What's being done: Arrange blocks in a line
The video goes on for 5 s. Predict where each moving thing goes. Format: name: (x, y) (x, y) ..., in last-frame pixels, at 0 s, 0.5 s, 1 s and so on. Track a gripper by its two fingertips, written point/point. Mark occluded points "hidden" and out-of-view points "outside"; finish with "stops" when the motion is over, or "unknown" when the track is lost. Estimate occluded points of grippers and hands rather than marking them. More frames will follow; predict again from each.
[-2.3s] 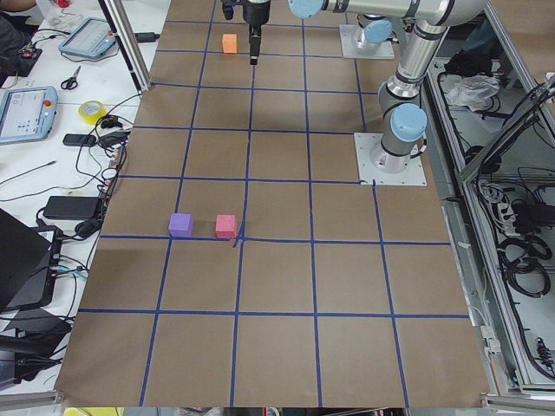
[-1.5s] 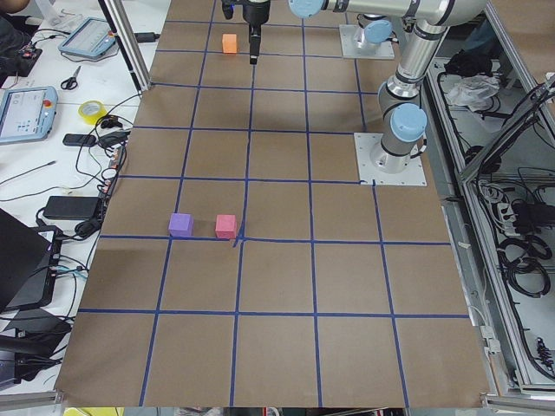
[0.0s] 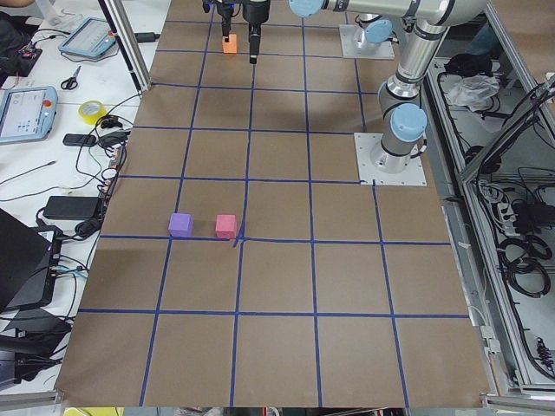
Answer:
orange block: (230, 43) (230, 43) (228, 51) (226, 60) (226, 68) (229, 75) (232, 82) (233, 87) stops
left gripper: (226, 42)/(227, 36) (229, 46)/(229, 40) (227, 54)/(227, 48) (226, 63)/(226, 57) (226, 71)/(226, 65) (229, 79)/(229, 72) (232, 86)/(232, 79) (233, 91)/(233, 83) outside outside outside
right gripper: (252, 63)/(256, 55) (252, 63)/(256, 55) (252, 63)/(256, 55) (252, 63)/(256, 55) (252, 64)/(256, 55) (252, 64)/(255, 55) (252, 65)/(254, 56) (249, 67)/(252, 58) (245, 70)/(247, 62) (240, 74)/(242, 66) (234, 79)/(237, 70)

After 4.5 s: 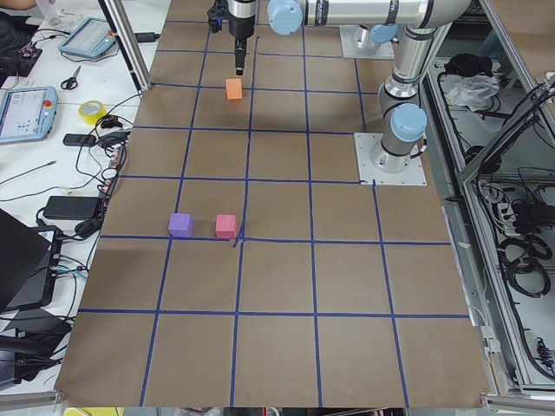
orange block: (234, 88) (234, 88) (234, 88) (234, 88) (234, 89) (233, 90) (228, 95) (211, 119) (199, 159) (200, 186) (200, 212)
right gripper: (239, 75)/(242, 66) (234, 79)/(236, 70) (228, 84)/(230, 75) (223, 89)/(225, 80) (226, 92)/(227, 83) (228, 94)/(230, 85) (227, 101)/(227, 92) (209, 126)/(208, 115) (196, 167)/(194, 156) (195, 194)/(195, 182) (194, 221)/(196, 209)

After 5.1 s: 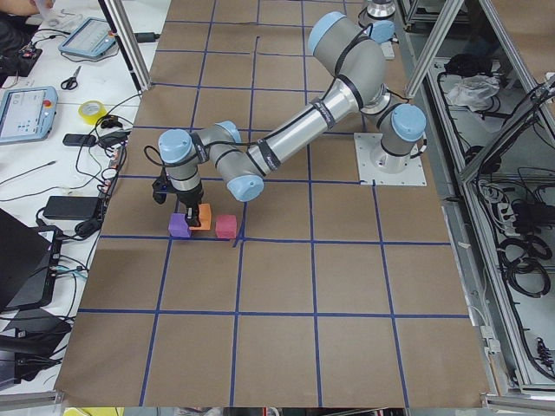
right gripper: (193, 225)/(196, 213) (192, 227)/(195, 215) (193, 228)/(196, 216) (195, 230)/(198, 218) (198, 233)/(201, 220) (198, 236)/(201, 221) (198, 238)/(201, 222) (197, 238)/(200, 222) (197, 237)/(199, 221) (196, 234)/(199, 218) (204, 221)/(207, 206)

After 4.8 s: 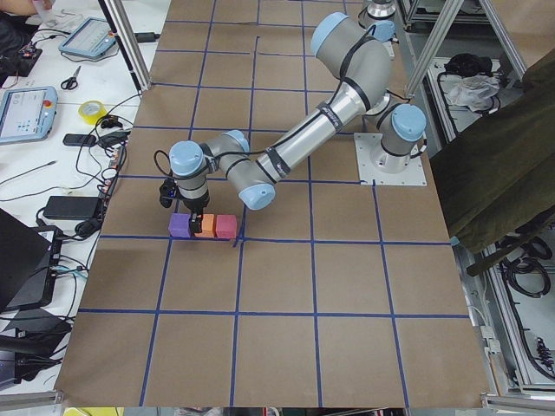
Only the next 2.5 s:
right gripper: (195, 232)/(199, 217) (219, 202)/(221, 188) (237, 164)/(238, 152) (244, 114)/(246, 104) (253, 76)/(255, 67) (259, 60)/(262, 52)

